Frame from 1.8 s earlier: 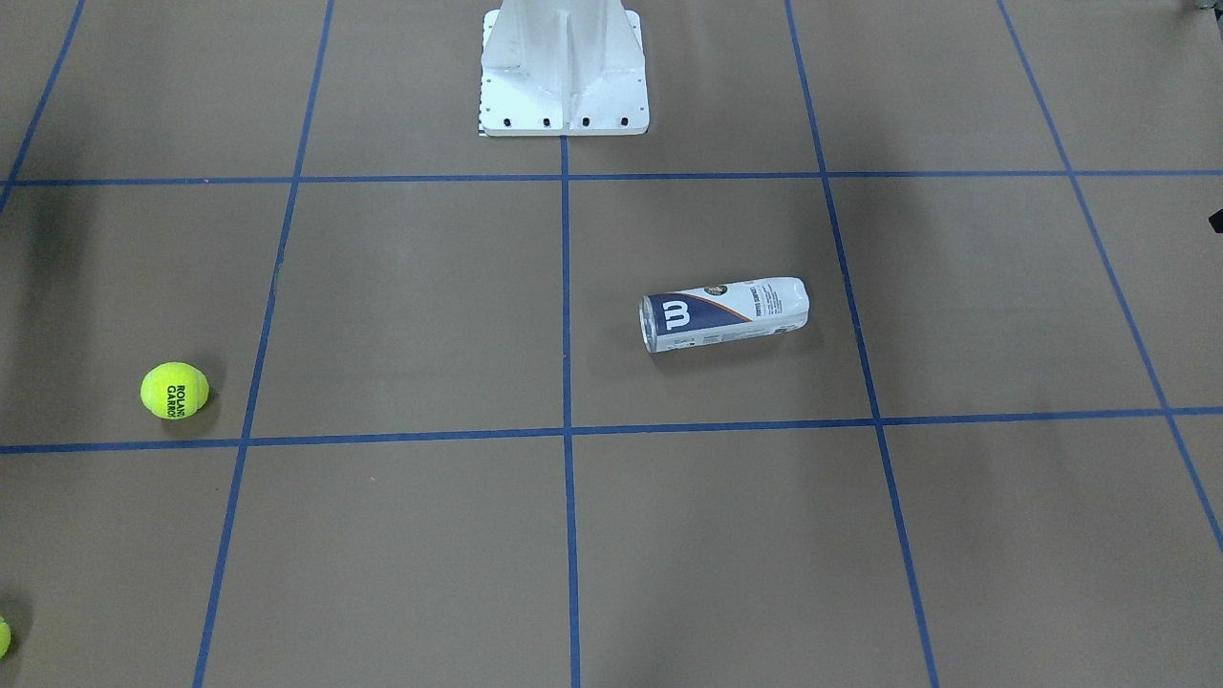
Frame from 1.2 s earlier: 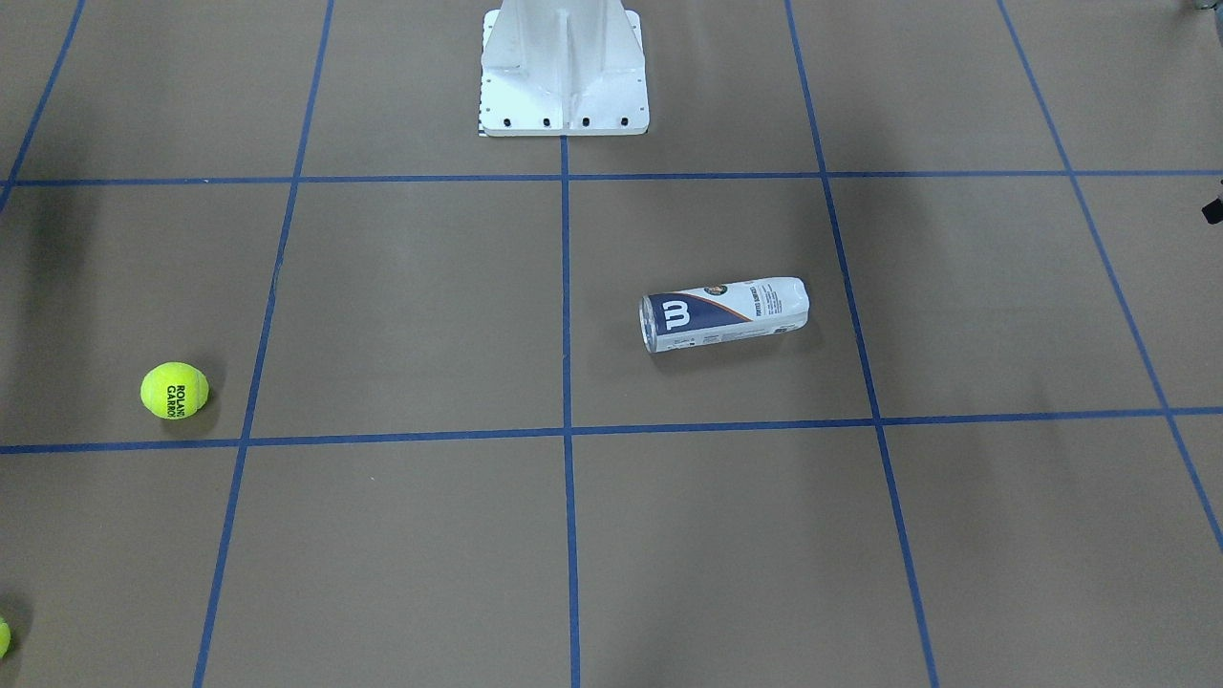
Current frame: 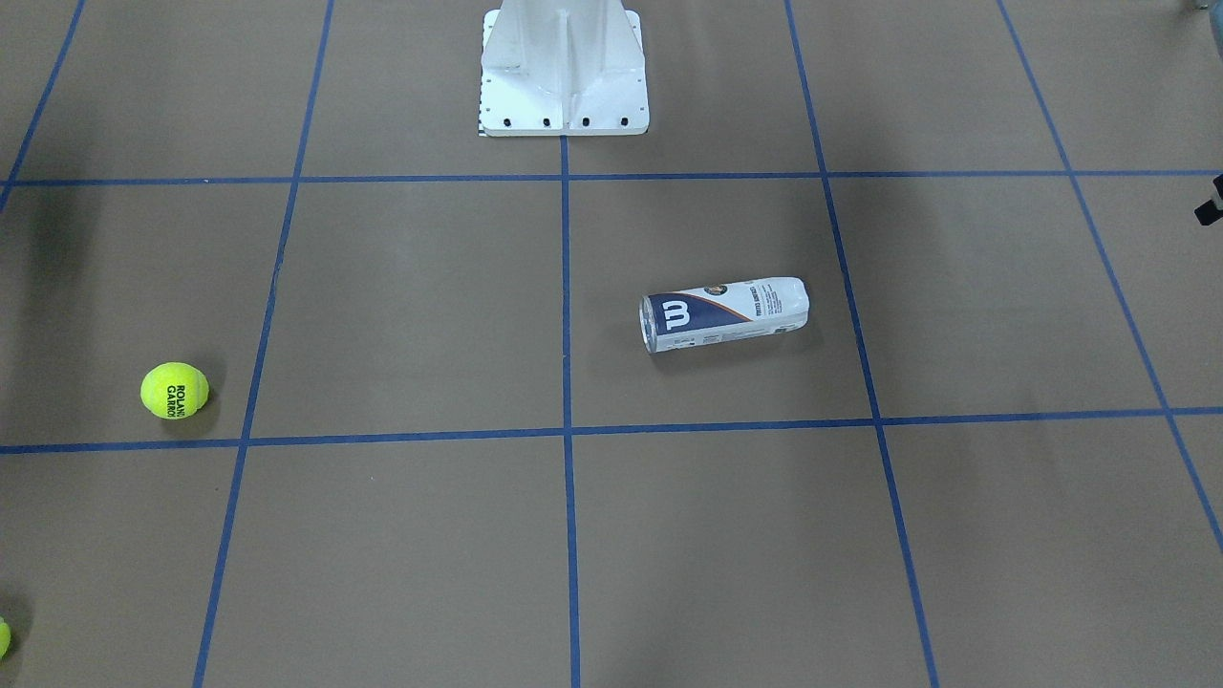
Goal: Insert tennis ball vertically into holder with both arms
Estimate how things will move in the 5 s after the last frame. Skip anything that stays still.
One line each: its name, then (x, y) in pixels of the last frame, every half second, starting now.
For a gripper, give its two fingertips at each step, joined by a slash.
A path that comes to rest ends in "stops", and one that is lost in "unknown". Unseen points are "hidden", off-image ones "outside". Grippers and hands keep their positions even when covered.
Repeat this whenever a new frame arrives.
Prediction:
robot's left gripper: outside/(1199, 220) (1213, 250)/(1146, 237) (1069, 286)/(1006, 247) (898, 316)/(837, 262) (789, 320)/(733, 266) (708, 339)/(663, 286) (682, 347)/(652, 291) (665, 352)/(643, 296) stops

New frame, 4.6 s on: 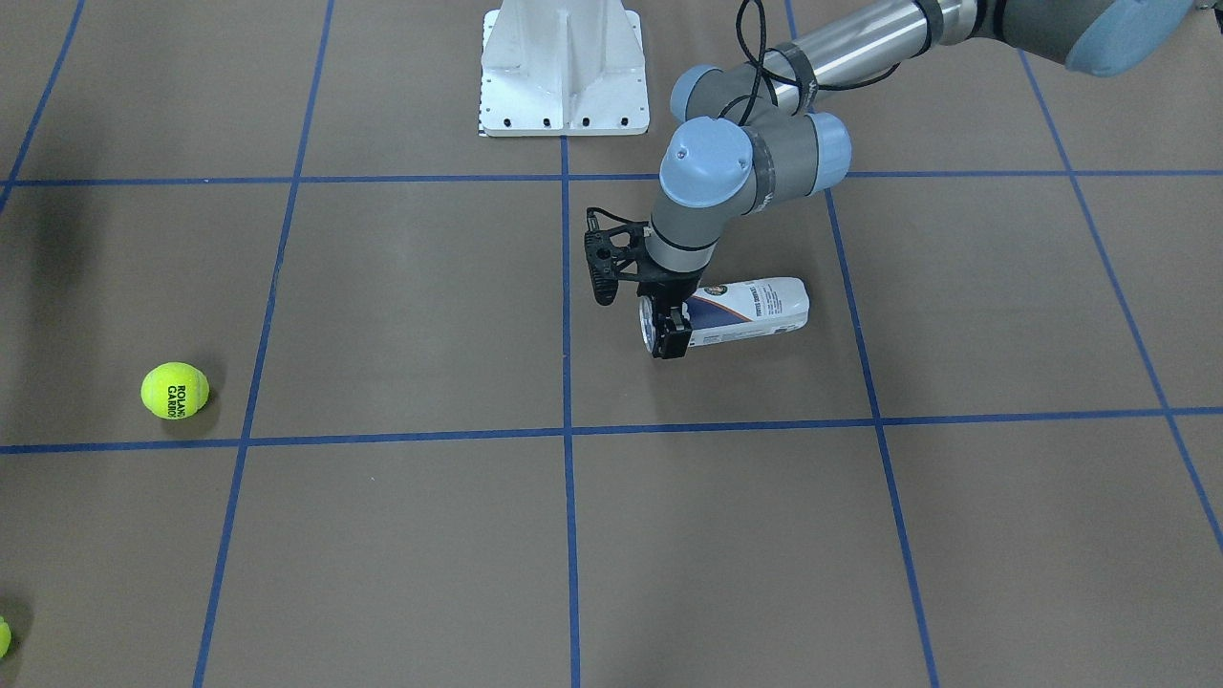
white tennis ball can: (724, 313) (724, 313) (723, 313) (702, 306) (627, 287) (585, 281) (570, 284) stops
robot's left gripper: (660, 353)/(646, 298) (659, 352)/(648, 298) (654, 354)/(644, 307) (632, 340)/(622, 295) (572, 311)/(548, 266) (527, 298)/(484, 249) (535, 287)/(485, 239) (568, 292)/(518, 245) (582, 287)/(534, 244) stops
robot's right gripper: outside outside outside outside outside outside (1, 318)/outside (20, 318)/outside (25, 320)/outside (42, 321)/outside (130, 342)/(50, 360)

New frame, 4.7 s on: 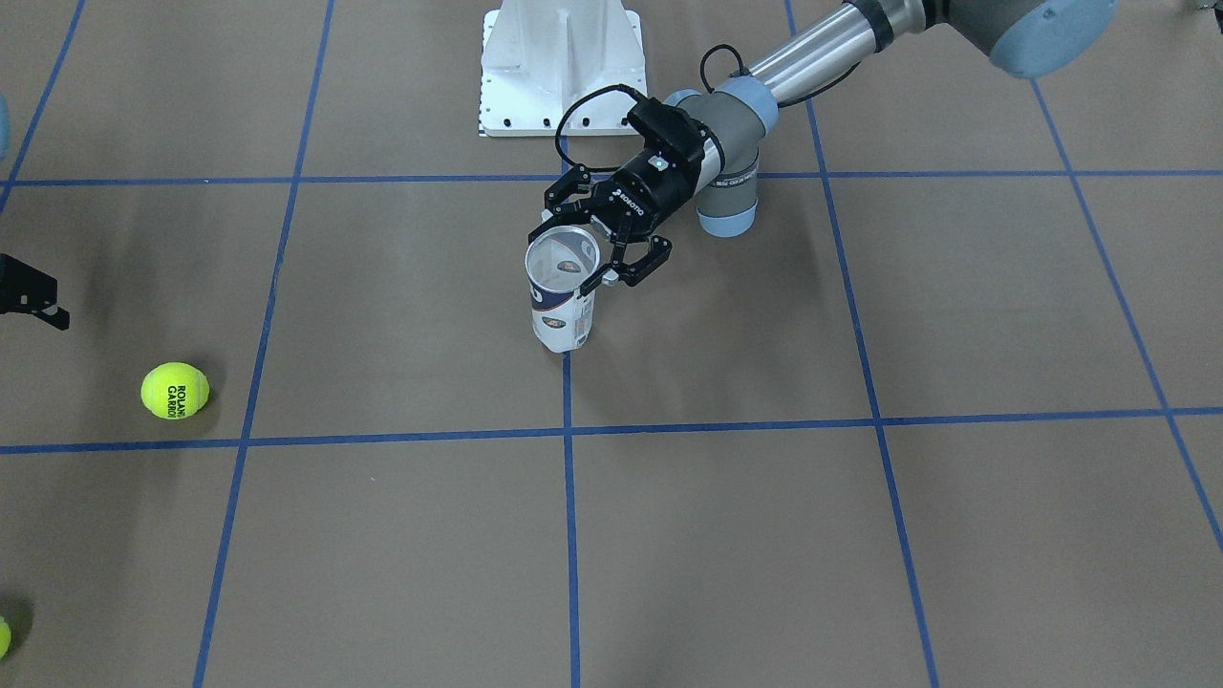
yellow tennis ball with black lettering: (174, 390) (174, 390) (174, 390) (175, 390) (177, 390) (217, 387) (279, 373) (400, 316) (521, 258) (539, 247) (556, 237)
robot's right gripper: (68, 326)/outside (168, 352)/(88, 367) (201, 369)/(123, 383) (213, 384)/(137, 397) (212, 386)/(152, 397) (223, 386)/(168, 395) (311, 378)/(258, 381) (462, 310)/(410, 308) (553, 259)/(501, 258) (581, 244)/(529, 244) (586, 239)/(535, 240)

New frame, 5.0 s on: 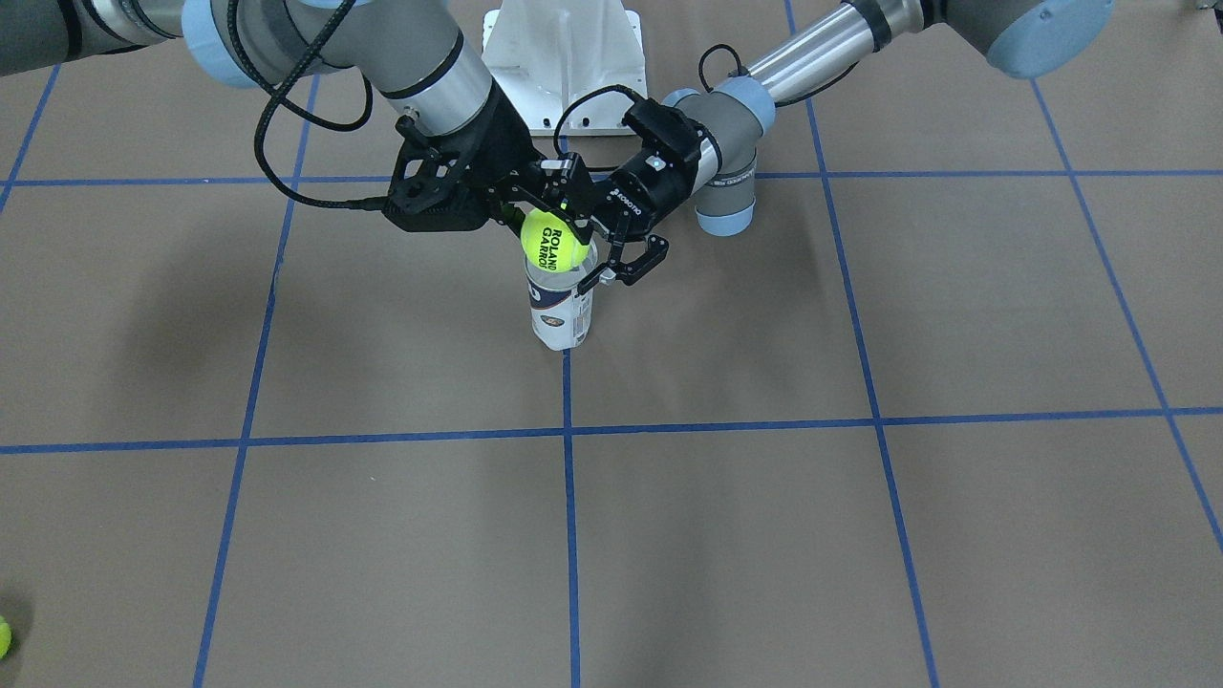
yellow tennis ball with black lettering: (556, 237) (558, 244) (560, 250) (560, 250) (561, 280) (562, 310) stops
robot's right gripper: (586, 239)/(535, 240) (588, 239)/(536, 240) (591, 239)/(530, 240) (593, 237)/(530, 238) (592, 234)/(529, 236) (580, 229)/(517, 231) (453, 269)/(388, 266) (250, 376)/(178, 372) (60, 531)/outside (8, 611)/outside (34, 621)/outside

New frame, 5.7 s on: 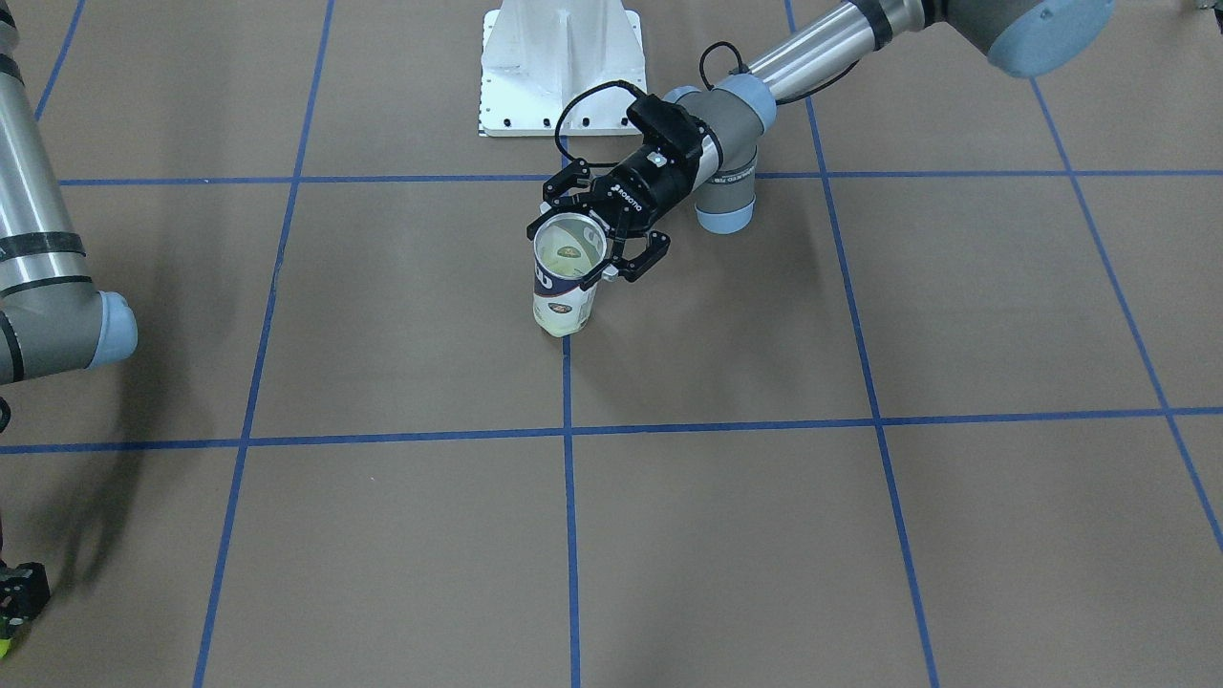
yellow tennis ball: (0, 638) hidden hidden hidden (27, 612) (185, 458) (342, 304) (459, 221) (516, 203) (541, 208) (564, 213)
robot's right gripper: (8, 632)/outside (3, 645)/outside (5, 655)/outside outside (48, 625)/outside (206, 439)/(151, 418) (381, 287)/(336, 270) (489, 226)/(443, 214) (553, 203)/(505, 194) (576, 212)/(528, 202) (589, 222)/(540, 212)

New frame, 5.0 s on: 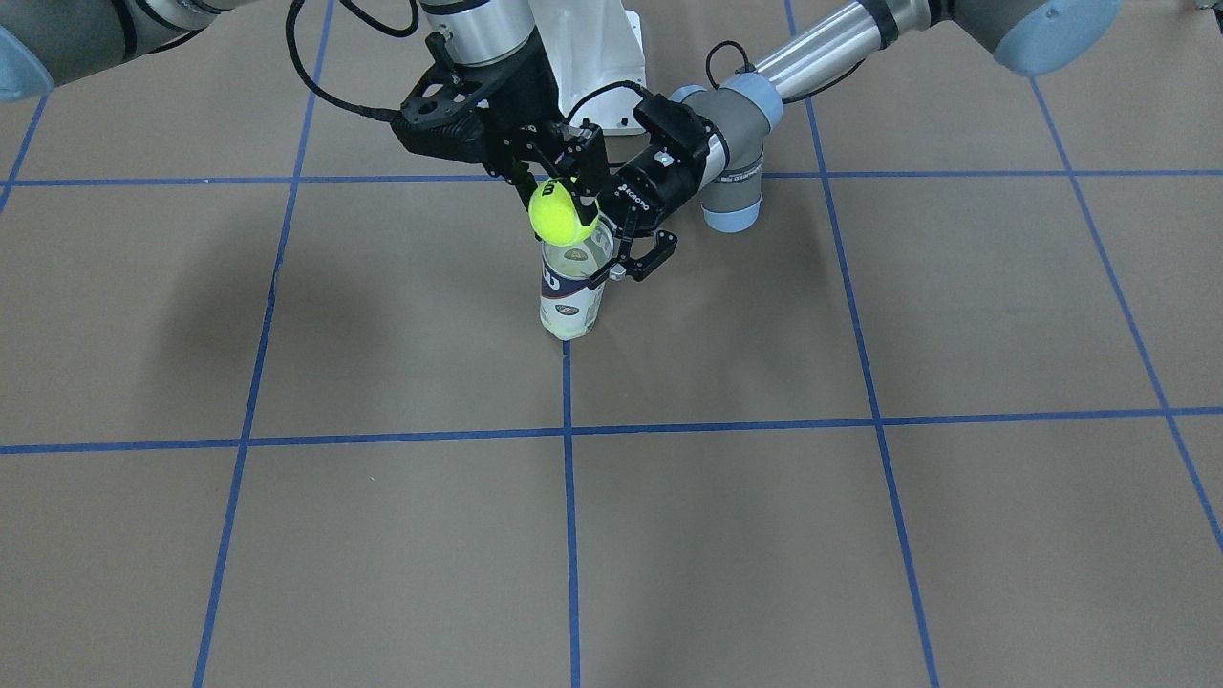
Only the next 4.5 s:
yellow tennis ball: (564, 212) (569, 225) (575, 238) (575, 257) (570, 278) (564, 271) stops
robot's left gripper: (587, 282)/(539, 238) (586, 282)/(539, 238) (586, 282)/(538, 237) (588, 282)/(539, 237) (588, 279)/(537, 232) (588, 265)/(533, 211) (604, 234)/(548, 177) (694, 223)/(637, 171) (829, 270)/(761, 238) (963, 318)/(879, 304)
robot's right gripper: (588, 222)/(539, 212) (592, 226)/(543, 215) (601, 227)/(531, 213) (601, 217)/(530, 205) (586, 215)/(516, 204) (568, 218)/(498, 206) (498, 231)/(430, 217) (410, 254)/(340, 238) (322, 292)/(246, 278) (252, 327)/(170, 313)

